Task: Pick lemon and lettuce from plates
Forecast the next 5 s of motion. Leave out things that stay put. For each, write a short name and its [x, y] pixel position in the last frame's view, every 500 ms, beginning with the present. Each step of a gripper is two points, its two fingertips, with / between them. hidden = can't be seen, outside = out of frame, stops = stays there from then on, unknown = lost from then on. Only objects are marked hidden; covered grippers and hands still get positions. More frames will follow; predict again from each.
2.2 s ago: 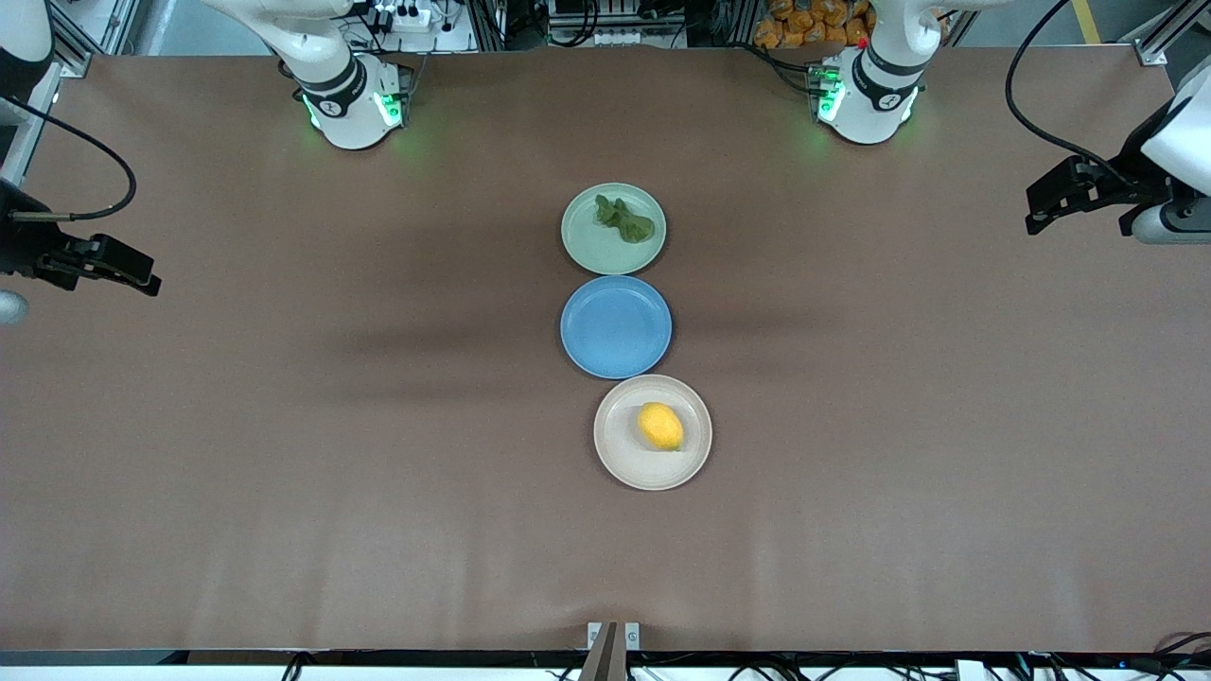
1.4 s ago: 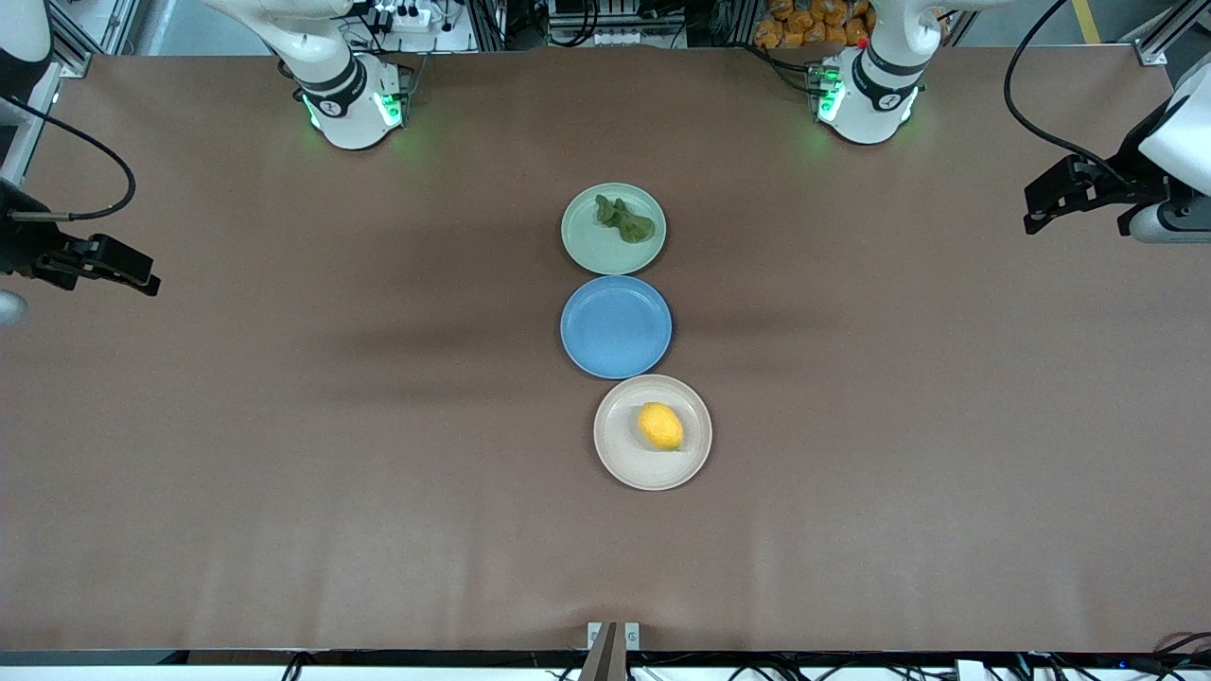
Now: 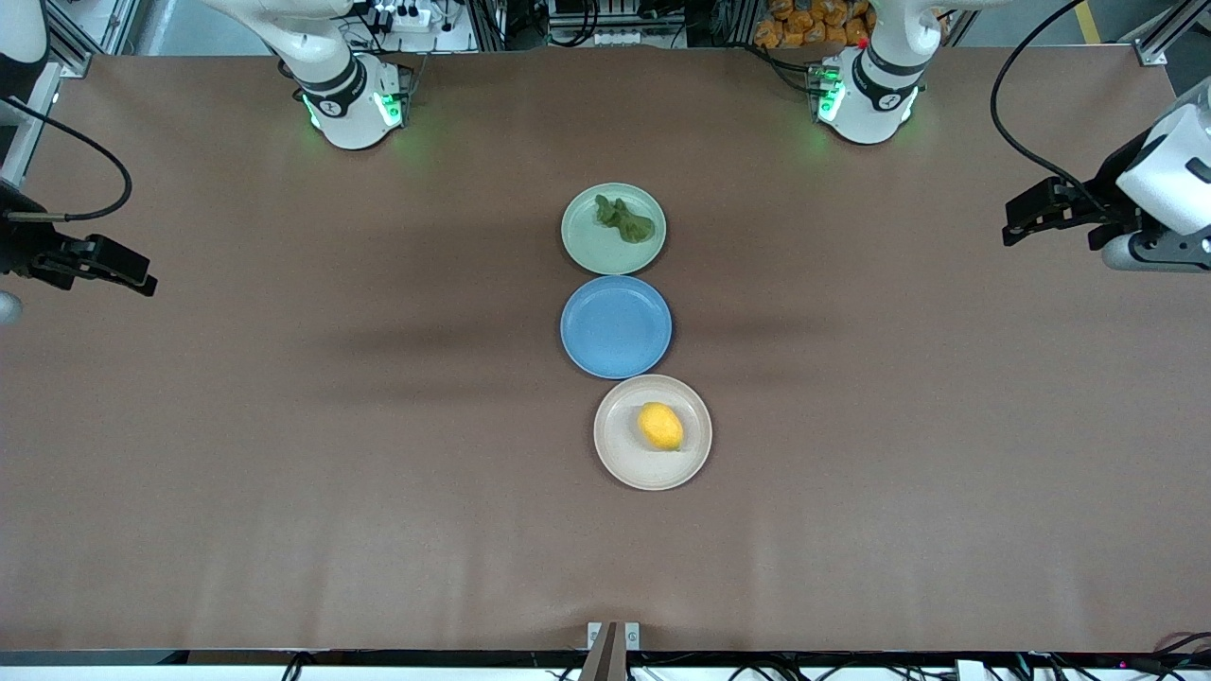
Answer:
robot's left gripper: [1008, 240]/[1086, 243] [952, 265]/[1027, 269] [884, 298]/[955, 302] [818, 338]/[884, 336] [761, 387]/[818, 369] [714, 418]/[763, 391] [677, 436]/[721, 407] [647, 440]/[688, 412] [642, 453]/[681, 425] stops
robot's right gripper: [74, 282]/[150, 288] [66, 282]/[142, 288] [64, 281]/[141, 288] [62, 281]/[138, 288] [54, 280]/[131, 287] [55, 281]/[132, 289] [60, 278]/[136, 285] [87, 282]/[160, 288] [167, 291]/[239, 288] [254, 302]/[323, 291] [356, 280]/[419, 268]

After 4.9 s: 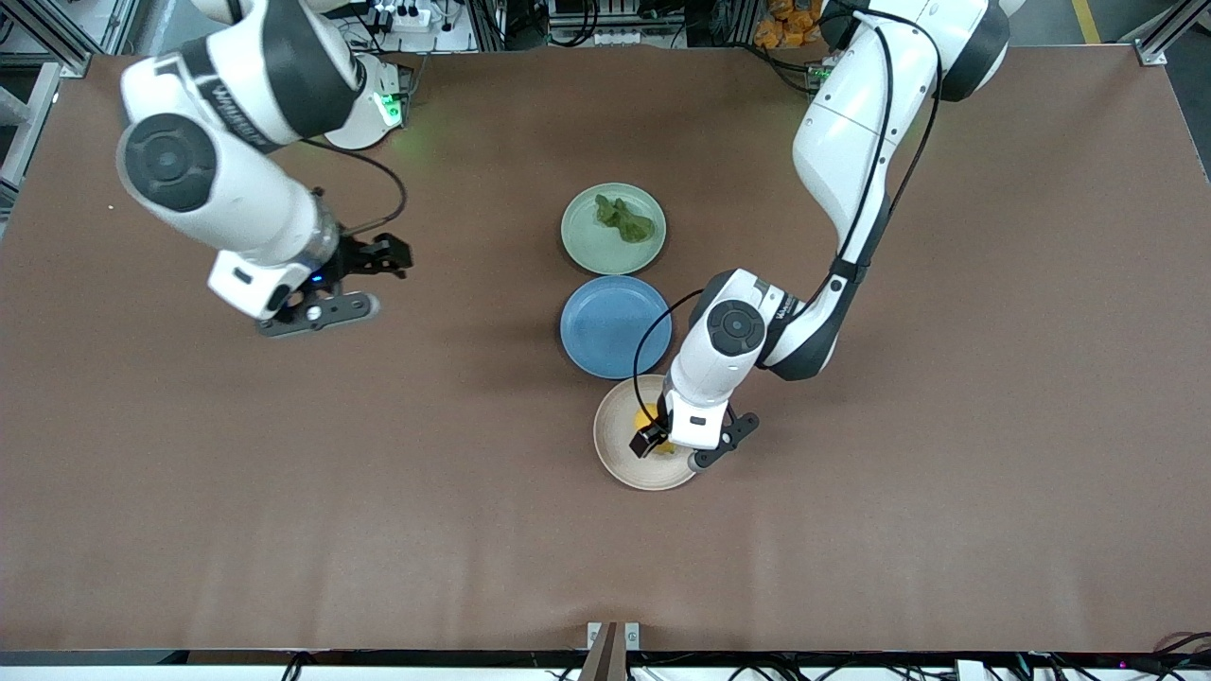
yellow lemon: [658, 429] [655, 431] [670, 420] [711, 393] [770, 370] [861, 374] [942, 385] [952, 397] [931, 411] stops
green lettuce leaf: [624, 219] [624, 219] [624, 219] [624, 219] [624, 219] [624, 219] [624, 218] [623, 218] [621, 219] [580, 253] [491, 305]
robot's left gripper: [642, 453]/[677, 426] [642, 450]/[667, 432] [655, 442]/[682, 422] [693, 425]/[722, 404] [758, 390]/[792, 375] [867, 388]/[903, 379] [940, 399]/[977, 395] [938, 408]/[974, 406] [907, 417]/[945, 415] [905, 420]/[958, 418] [902, 421]/[955, 420]
robot's right gripper: [336, 285]/[400, 272] [462, 258]/[521, 248] [540, 227]/[594, 216] [583, 225]/[632, 214] [598, 220]/[642, 209] [593, 225]/[636, 214] [596, 227]/[633, 218] [614, 227]/[619, 226] [625, 224]/[627, 223] [577, 259]/[579, 258] [497, 305]/[500, 305]

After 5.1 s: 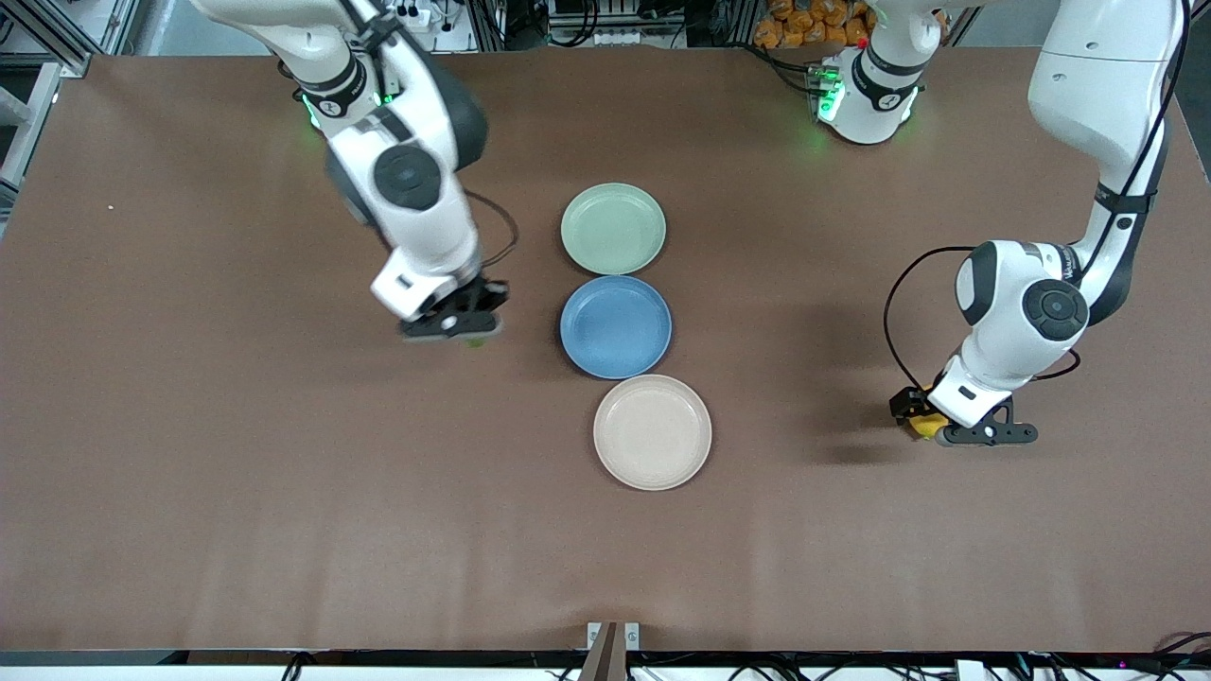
green lettuce leaf: [469, 318] [407, 338] [345, 358] [286, 376] stops
robot's left gripper: [902, 421]/[955, 420] [904, 422]/[957, 420] [912, 419]/[967, 417] [924, 395]/[985, 393] [914, 357]/[977, 352] [939, 317]/[1009, 312] [965, 260]/[1042, 254] [982, 217]/[1063, 211] [994, 221]/[1078, 219] [1003, 241]/[1089, 239] [1003, 243]/[1088, 241]
robot's right gripper: [465, 321]/[468, 321] [314, 373]/[316, 373] [260, 374]/[262, 374] [283, 382]/[286, 382] [260, 388]/[299, 387] [212, 382]/[270, 384] [173, 371]/[235, 375] [122, 326]/[191, 331] [61, 258]/[139, 263] [41, 218]/[122, 223] [34, 207]/[114, 212]

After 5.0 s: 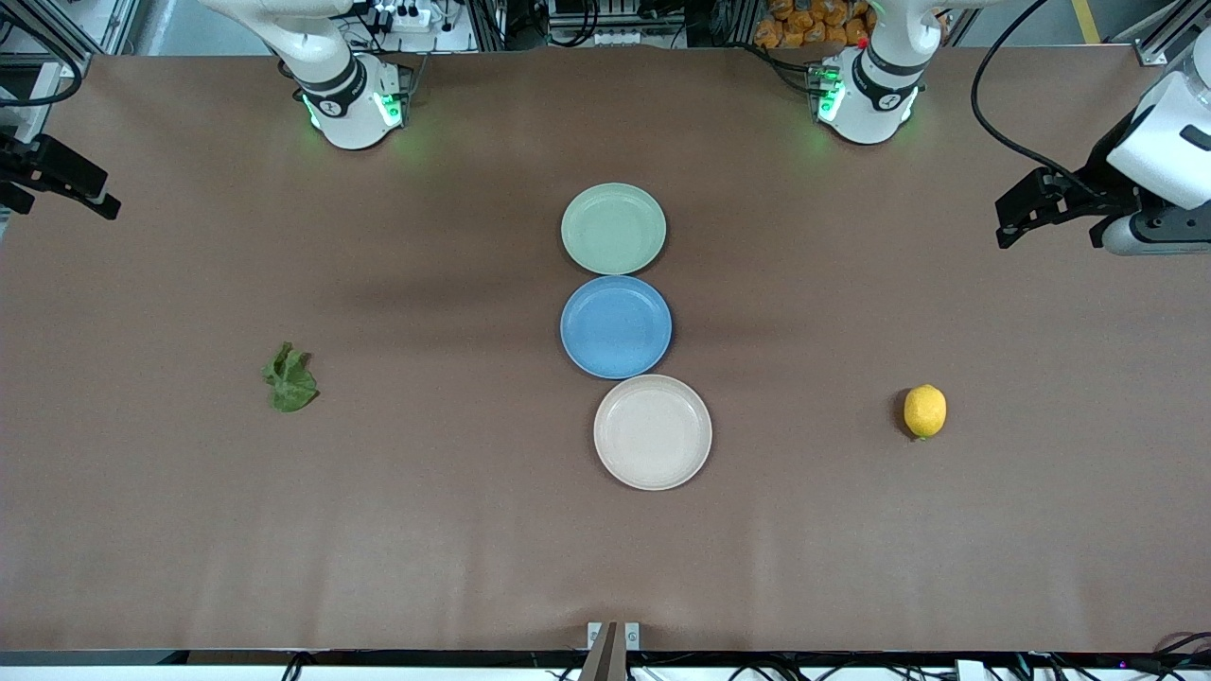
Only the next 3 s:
robot's right gripper: [34, 207]/[114, 212] [35, 206]/[115, 211] [36, 206]/[116, 211] [41, 207]/[121, 212] [60, 223]/[138, 227] [87, 254]/[156, 256] [89, 264]/[166, 264]

